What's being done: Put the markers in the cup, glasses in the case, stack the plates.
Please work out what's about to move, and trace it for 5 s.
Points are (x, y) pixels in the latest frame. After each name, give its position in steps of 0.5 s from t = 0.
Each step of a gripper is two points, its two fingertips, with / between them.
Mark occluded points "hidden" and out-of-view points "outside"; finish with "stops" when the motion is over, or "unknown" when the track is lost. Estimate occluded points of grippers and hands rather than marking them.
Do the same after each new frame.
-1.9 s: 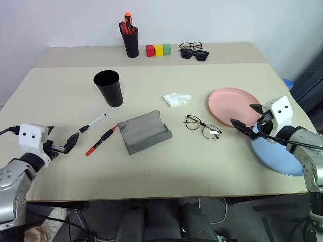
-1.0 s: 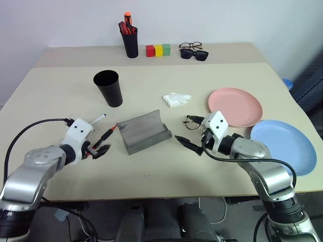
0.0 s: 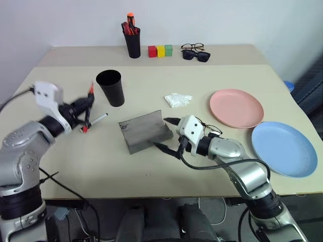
red and black marker: (88, 107) (92, 72) (99, 71) (106, 85) stops
white marker with black cap: (92, 124) (88, 124) (87, 124) (87, 124) (87, 124) (80, 111) (46, 47) (71, 64) (95, 81) (107, 87) (107, 87)
left gripper: (91, 96)/(94, 98) (90, 58)/(94, 59) (78, 45)/(89, 44) (59, 70)/(84, 74) (84, 114)/(99, 122) (89, 102)/(93, 103) (42, 32)/(46, 32) (63, 41)/(76, 45) (85, 51)/(106, 59) (116, 103)/(136, 114) (132, 123)/(142, 130)
right gripper: (152, 142)/(163, 119) (138, 113)/(154, 94) (132, 101)/(150, 84) (133, 105)/(151, 87) (133, 126)/(147, 102) (133, 129)/(146, 105) (131, 115)/(146, 93) (138, 111)/(154, 90) (145, 107)/(162, 87) (164, 119)/(179, 99) (173, 123)/(188, 103)

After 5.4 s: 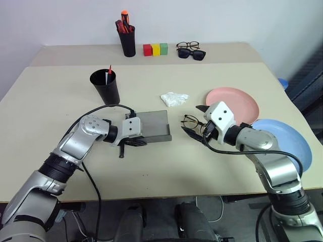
gray glasses case: (148, 128) (148, 128) (148, 128) (148, 128) (148, 128) (148, 128) (148, 128) (148, 128) (150, 132) (151, 141) (152, 145)
round thin-framed glasses: (199, 127) (199, 127) (195, 124) (182, 115) (169, 107) (156, 117) (148, 130) (148, 132) (148, 133) hidden hidden
left gripper: (145, 138)/(147, 144) (139, 128)/(143, 140) (131, 127)/(137, 138) (121, 127)/(128, 137) (111, 126)/(120, 135) (104, 130)/(113, 139) (106, 129)/(114, 137) (130, 112)/(134, 116) (143, 112)/(145, 114) (148, 127)/(150, 129) (153, 131)/(155, 133)
right gripper: (181, 127)/(195, 106) (194, 128)/(207, 114) (195, 123)/(203, 118) (183, 115)/(189, 112) (171, 108)/(174, 105) (160, 118)/(162, 115) (155, 131)/(157, 125) (161, 128)/(164, 116) (173, 125)/(178, 111) (205, 123)/(209, 115) (221, 119)/(224, 115)

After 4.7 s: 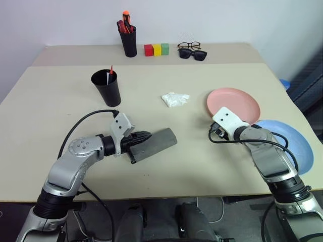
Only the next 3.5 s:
pink plate: (233, 106) (237, 101) (280, 129) (287, 151) stops
crumpled white tissue: (176, 99) (176, 99) (176, 99) (176, 99) (173, 100) (177, 99) (217, 101) (279, 126)
left gripper: (150, 133)/(152, 135) (155, 131)/(157, 133) (176, 133)/(177, 136) (164, 132)/(165, 134) (129, 129)/(130, 131) (133, 129)/(134, 131) (155, 132)/(156, 134) (180, 137)/(181, 139)
right gripper: (218, 123)/(222, 116) (224, 117)/(226, 113) (265, 144)/(267, 139) (202, 124)/(215, 109) (157, 106)/(171, 95) (171, 102)/(175, 99) (214, 107)/(218, 105) (277, 136)/(281, 133)

